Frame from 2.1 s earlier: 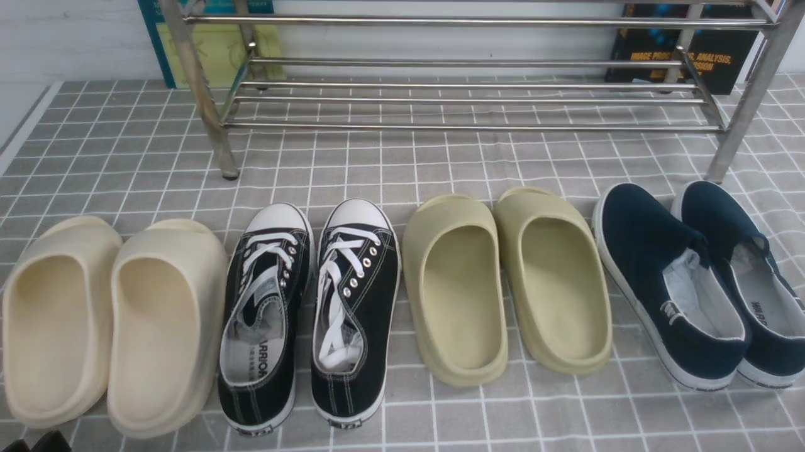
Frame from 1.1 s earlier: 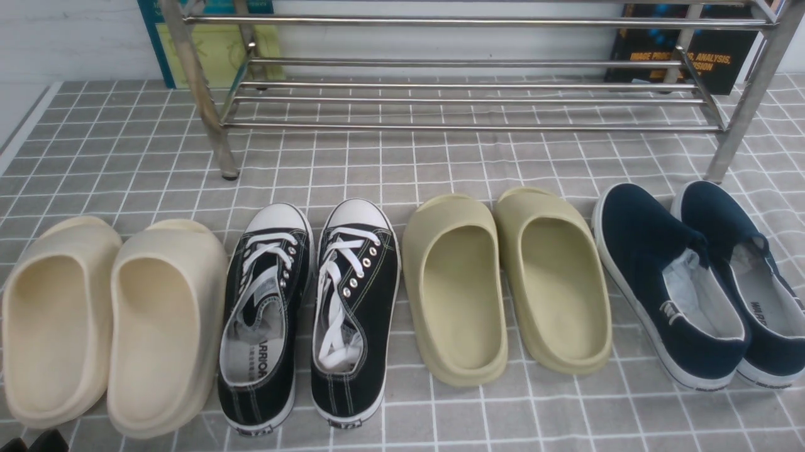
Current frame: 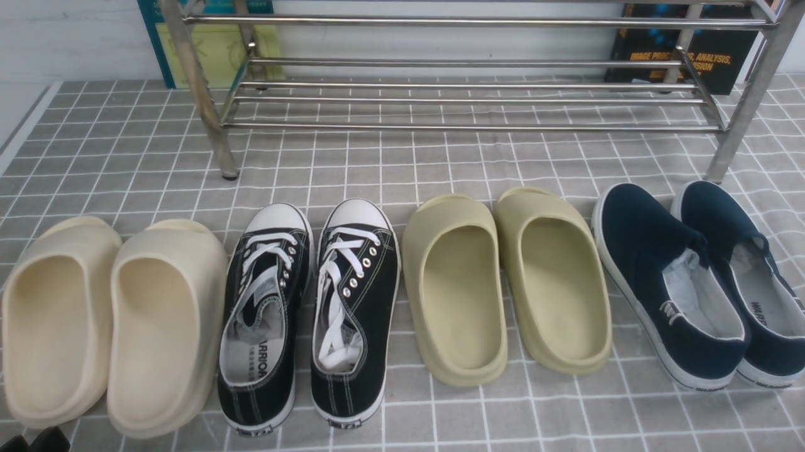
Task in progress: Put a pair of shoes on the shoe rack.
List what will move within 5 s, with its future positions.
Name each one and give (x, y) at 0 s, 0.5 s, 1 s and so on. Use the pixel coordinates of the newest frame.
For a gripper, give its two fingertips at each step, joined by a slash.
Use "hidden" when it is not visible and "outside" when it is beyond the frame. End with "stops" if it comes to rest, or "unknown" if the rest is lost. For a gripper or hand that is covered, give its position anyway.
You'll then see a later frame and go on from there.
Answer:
black lace-up canvas sneaker: (265, 319) (265, 319) (265, 319) (265, 319) (265, 319) (265, 319) (264, 318) (261, 317) (247, 234) (264, 145) (293, 105)
robot's left gripper: outside/(57, 446) (87, 444)/(100, 427) (110, 419)/(101, 396) (42, 355)/(49, 352) (24, 348)/(24, 348) (197, 358)/(239, 360) (218, 356)/(251, 355) (231, 347)/(231, 347) (204, 194)/(204, 194) (224, 139)/(224, 139) (273, 103)/(273, 103)

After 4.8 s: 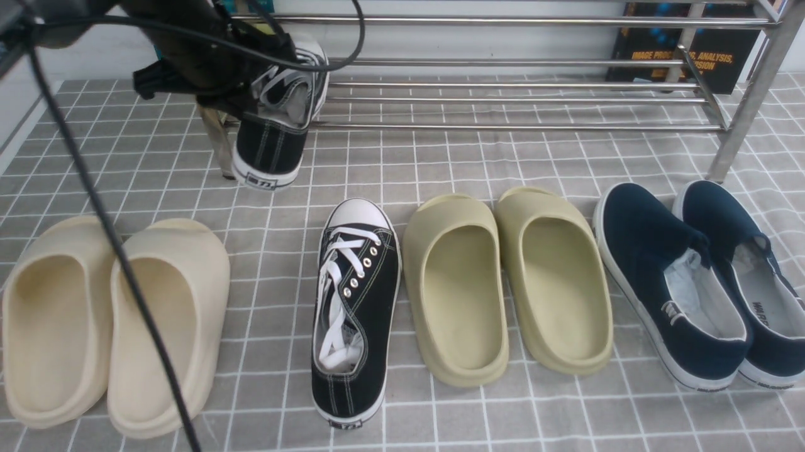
black lace-up canvas sneaker: (282, 113) (306, 97) (312, 95) (312, 95) (312, 95) (314, 91) (315, 86) (316, 78) stops
robot's left gripper: (255, 111)/(255, 111) (282, 99)/(282, 99) (277, 89)/(288, 86) (233, 33)/(252, 29) (313, 185)/(313, 185) (303, 150)/(303, 150) (300, 161)/(300, 161) (299, 120)/(299, 120) (218, 23)/(218, 23) (152, 200)/(152, 200) (283, 334)/(284, 334)

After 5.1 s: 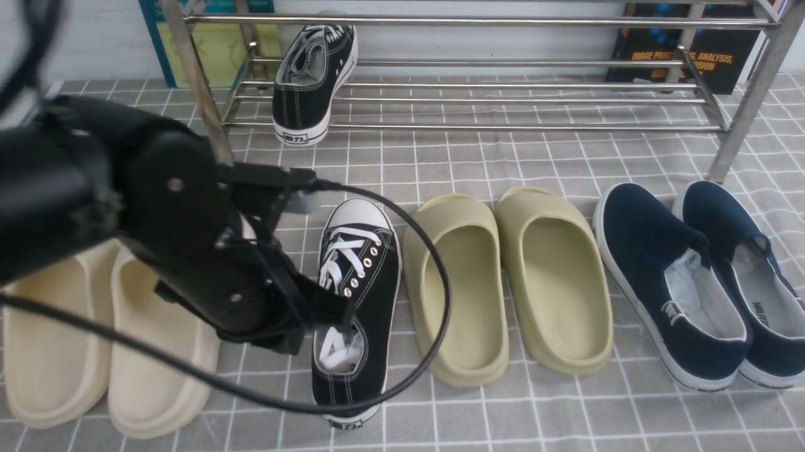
black lace-up canvas sneaker: (355, 313) (349, 309) (343, 306) (348, 253) (365, 161) (377, 124) (386, 94) stops
robot's left gripper: (291, 341)/(296, 342) (291, 331)/(329, 332) (312, 349)/(312, 349) (313, 241)/(313, 241) (329, 185)/(329, 185) (361, 135)/(361, 135) (359, 101)/(359, 101) (361, 116)/(361, 116) (349, 87)/(367, 83) (335, 110)/(336, 110) (404, 202)/(404, 202)

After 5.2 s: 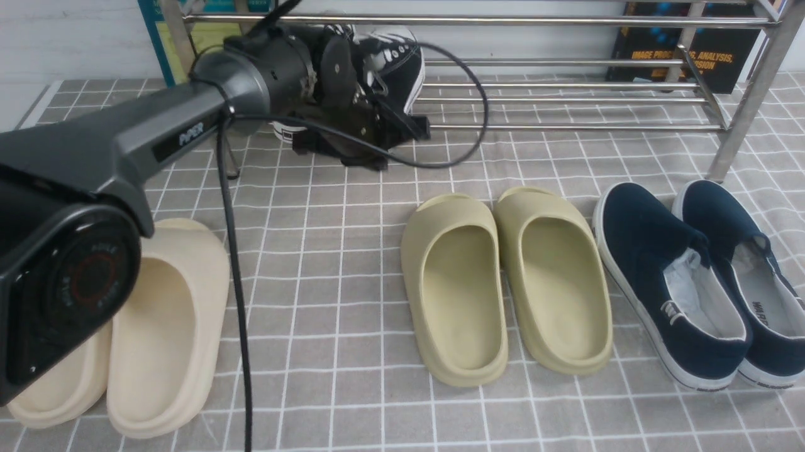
robot's left gripper: (384, 160)/(384, 160) (383, 156)/(383, 156) (318, 44)/(318, 44) (69, 35)/(69, 35) outside outside outside (22, 422)/(22, 422) outside stops

